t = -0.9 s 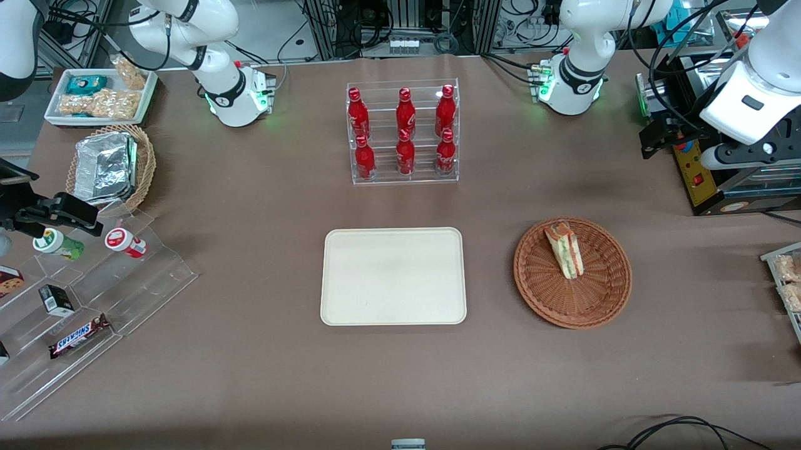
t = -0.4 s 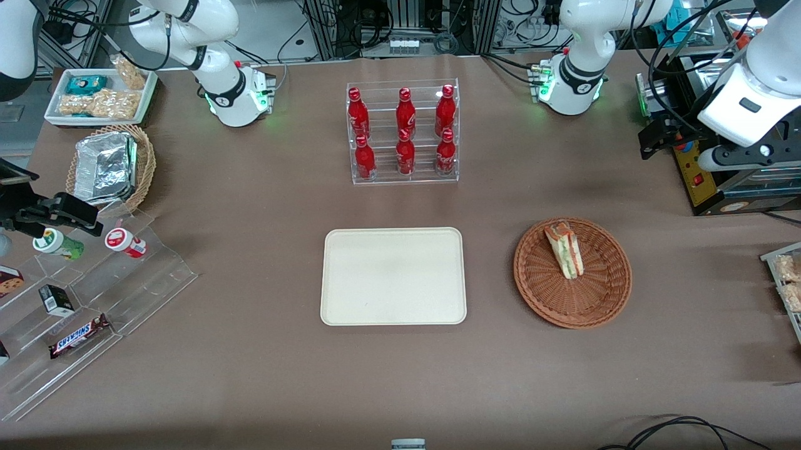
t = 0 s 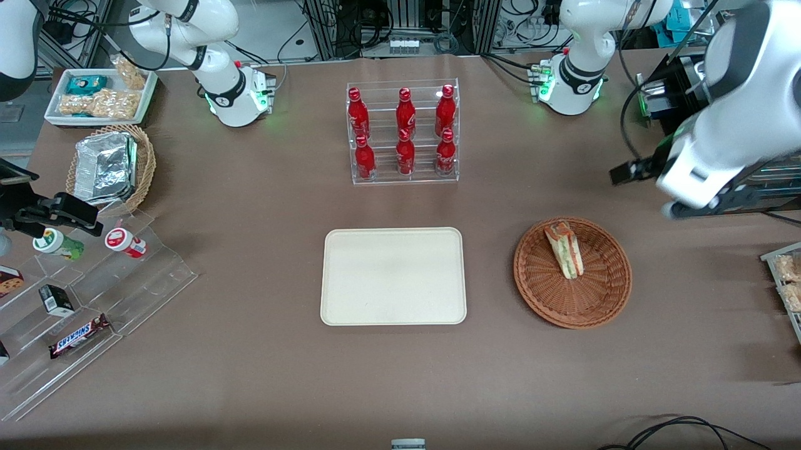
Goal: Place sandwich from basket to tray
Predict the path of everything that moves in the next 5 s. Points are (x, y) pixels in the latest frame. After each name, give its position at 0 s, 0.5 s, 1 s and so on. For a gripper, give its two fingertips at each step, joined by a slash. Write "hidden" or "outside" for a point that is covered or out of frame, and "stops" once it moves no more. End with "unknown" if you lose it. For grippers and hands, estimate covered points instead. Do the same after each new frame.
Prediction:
wrapped triangle sandwich: (564, 250) (564, 250) (564, 250) (564, 250) (564, 250) (555, 249) (530, 247) (506, 245) hidden hidden (399, 259)
gripper: (617, 182)/(663, 171) (577, 248)/(612, 229) (548, 258)/(580, 240) (553, 258)/(584, 239) (547, 257)/(577, 239) (553, 255)/(570, 244) (572, 254)/(577, 251) (520, 244)/(524, 242) (425, 245)/(430, 245) (403, 251)/(410, 251) (399, 263)/(423, 262)

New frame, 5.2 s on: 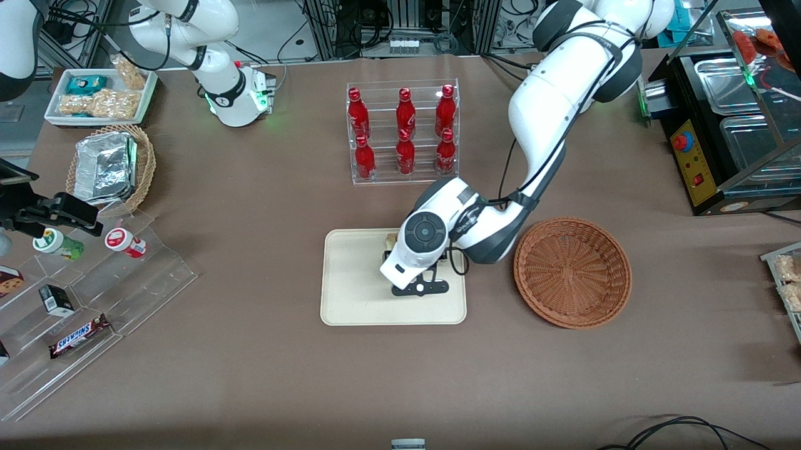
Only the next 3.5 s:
gripper: (396, 263)/(429, 261) (439, 251)/(479, 247) (557, 236)/(598, 233) (598, 208)/(641, 202) (647, 179)/(697, 171) (668, 154)/(721, 150) (674, 143)/(729, 139) (669, 143)/(722, 140)

